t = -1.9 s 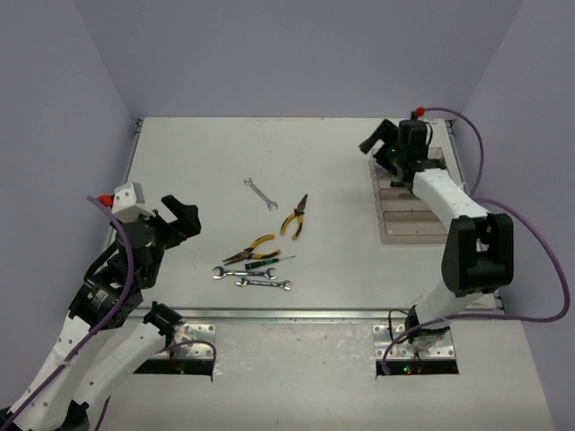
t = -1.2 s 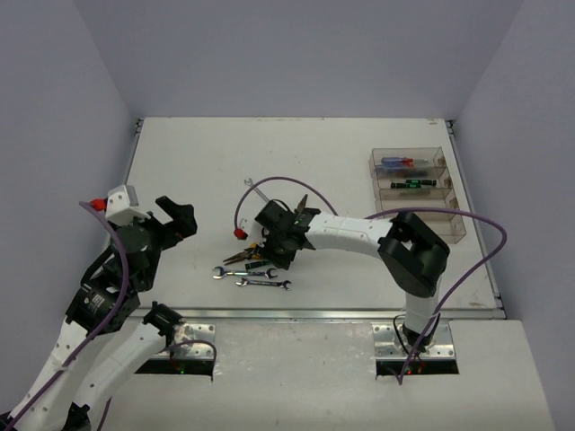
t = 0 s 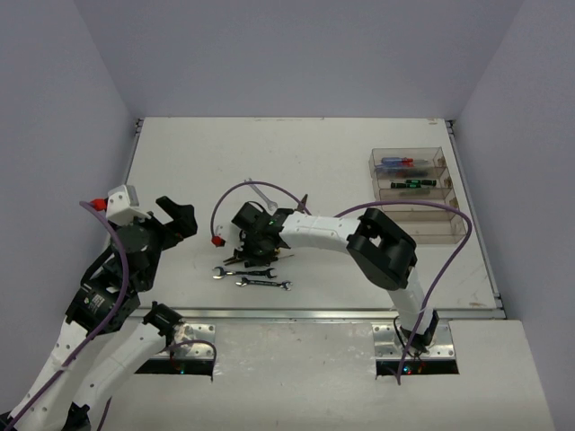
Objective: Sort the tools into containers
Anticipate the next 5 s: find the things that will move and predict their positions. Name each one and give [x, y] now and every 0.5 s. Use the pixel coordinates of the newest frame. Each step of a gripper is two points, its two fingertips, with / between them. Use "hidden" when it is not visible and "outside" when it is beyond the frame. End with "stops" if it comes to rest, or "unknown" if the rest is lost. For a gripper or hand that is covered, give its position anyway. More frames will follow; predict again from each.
black and green screwdriver: [267, 260] [266, 263] [274, 257] [396, 154] hidden [416, 176] [413, 181] stops
small yellow-handled pliers: [296, 217] [296, 217] [296, 217] [296, 217] [296, 217] [296, 217] [296, 217] [296, 217] [296, 217] [307, 216] [322, 215]
robot's right gripper: [258, 265]/[259, 261] [256, 263]/[256, 262] [264, 255]/[264, 254] [381, 150]/[382, 150] [429, 162]/[429, 163] [429, 164]/[430, 169] [396, 141]/[415, 163] [298, 198]/[328, 197] [295, 226]/[309, 225] [304, 227]/[304, 227] [325, 221]/[325, 221]

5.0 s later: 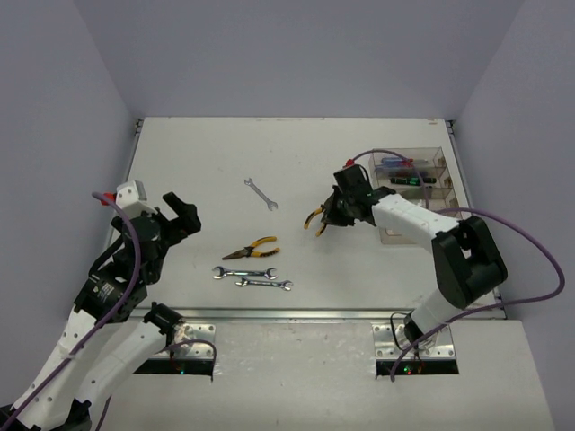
small yellow-handled pliers: [323, 215] [376, 187] [411, 200] stops
large yellow-handled pliers: [252, 251] [252, 251] [252, 251] [252, 251] [252, 251] [252, 251] [252, 251] [251, 250] [252, 246] [258, 238] [324, 193]
robot's right gripper: [325, 221]/[325, 221] [373, 192]/[373, 192] [410, 205]/[411, 205] [414, 205]/[414, 205] [405, 189]/[418, 209] [315, 184]/[344, 181] [265, 256]/[270, 241] [261, 254]/[263, 245] [259, 255]/[260, 247] [260, 247]/[260, 246] [337, 172]/[337, 172]

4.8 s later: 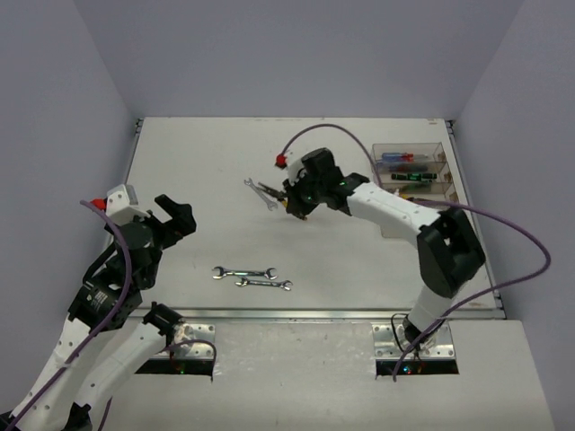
large yellow-handled pliers: [283, 198] [372, 187] [413, 179] [419, 179] [415, 185] [412, 191] stops
small silver wrench: [261, 194] [261, 194] [261, 194] [261, 194] [261, 194] [261, 194] [261, 194] [261, 194] [260, 194] [259, 195] [255, 209]
robot's left gripper: [156, 219]/[189, 206] [155, 219]/[188, 206] [156, 219]/[189, 206] [158, 219]/[191, 207] [159, 218]/[192, 206] [159, 218]/[192, 206] [161, 219]/[195, 205] [233, 193]/[260, 181] [252, 195]/[268, 187] [256, 194]/[257, 194] [250, 208]/[251, 207]
robot's right gripper: [289, 209]/[289, 209] [391, 180]/[391, 180] [409, 171]/[409, 171] [412, 180]/[412, 180] [414, 181]/[412, 193] [410, 151]/[414, 171] [313, 204]/[341, 202] [346, 231]/[377, 232] [351, 246]/[382, 245] [351, 246]/[381, 246] [337, 253]/[364, 249]

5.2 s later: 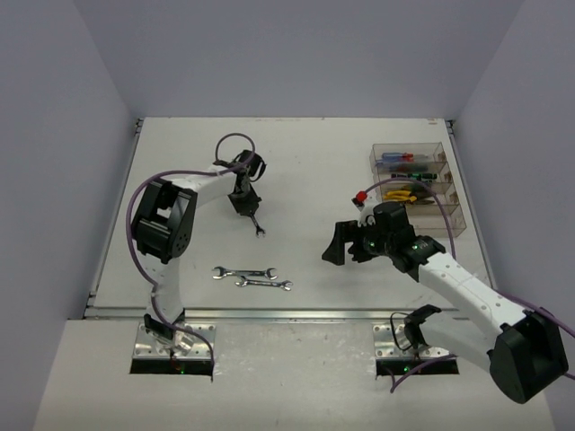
small silver wrench: [252, 217] [262, 215] [299, 221] [309, 218] [349, 216] [411, 219] [422, 213] [416, 218] stops
robot's left gripper: [250, 214]/[251, 213] [265, 209]/[266, 209] [296, 214]/[297, 214] [302, 212]/[303, 212] [256, 191]/[288, 181] [214, 217]/[248, 209] [214, 228]/[247, 222] [211, 244]/[242, 231] [220, 274]/[241, 253] [228, 280]/[243, 258] [232, 263]/[247, 246]
robot's right gripper: [323, 257]/[346, 252] [302, 254]/[321, 250] [291, 234]/[307, 229] [297, 229]/[297, 229] [354, 221]/[354, 221] [406, 220]/[406, 220] [415, 214]/[415, 215] [410, 185]/[421, 212] [372, 180]/[395, 197] [365, 192]/[388, 205] [365, 193]/[388, 206]

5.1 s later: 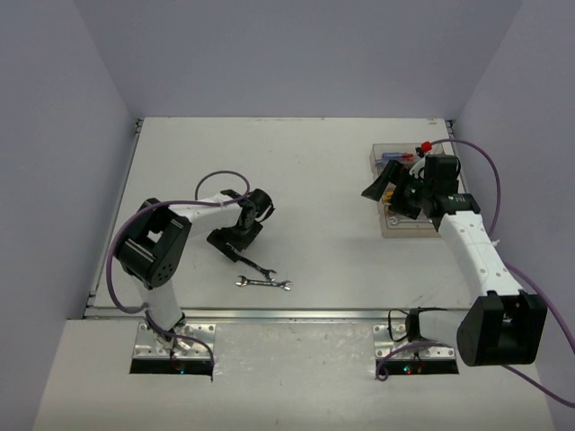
large silver wrench: [248, 261] [259, 252] [260, 253] [262, 253] [265, 253] [286, 244] [303, 240] [398, 213] [416, 205] [421, 210] [420, 222]
robot's left gripper: [236, 258]/[251, 241] [248, 248]/[264, 235] [255, 257]/[267, 249] [261, 254]/[263, 253] [262, 254]/[264, 253] [287, 244]/[289, 243] [286, 243]/[292, 240] [218, 220]/[250, 210] [192, 236]/[226, 228] stops
robot's right gripper: [364, 194]/[387, 206] [362, 195]/[385, 208] [363, 194]/[387, 206] [356, 200]/[377, 209] [321, 247]/[336, 245] [285, 258]/[298, 254] [288, 254]/[288, 254] [387, 212]/[387, 212] [422, 195]/[422, 195] [414, 221]/[414, 221] [412, 218]/[413, 219]

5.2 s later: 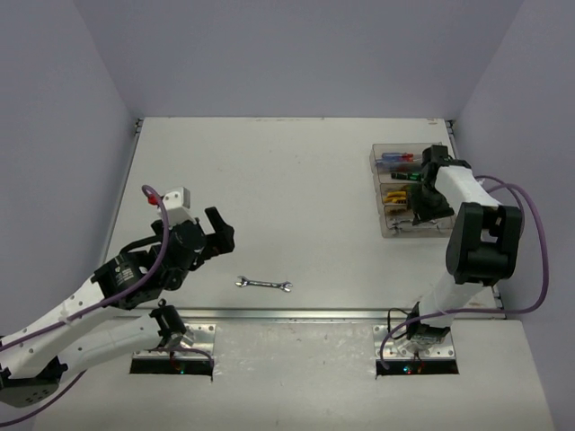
medium silver wrench: [264, 284] [264, 284] [265, 284] [267, 283] [264, 278] [268, 269] [277, 264] [311, 243] [377, 205] [418, 202] [419, 220]
robot's left gripper: [198, 235]/[233, 230] [227, 264]/[258, 250] [250, 285]/[269, 269] [266, 285]/[269, 282] [268, 280]/[269, 280] [264, 267]/[265, 266] [282, 266]/[283, 266] [266, 262]/[289, 250] [207, 228]/[242, 217] [190, 234]/[228, 227] [188, 236]/[225, 230]
robot's right gripper: [410, 210]/[415, 224] [411, 172]/[425, 201] [375, 196]/[400, 213] [366, 193]/[389, 207] [326, 224]/[346, 225] [296, 287]/[309, 279] [278, 278]/[286, 273] [281, 272]/[281, 272] [374, 209]/[374, 209] [416, 211]/[416, 211] [410, 222]/[410, 222]

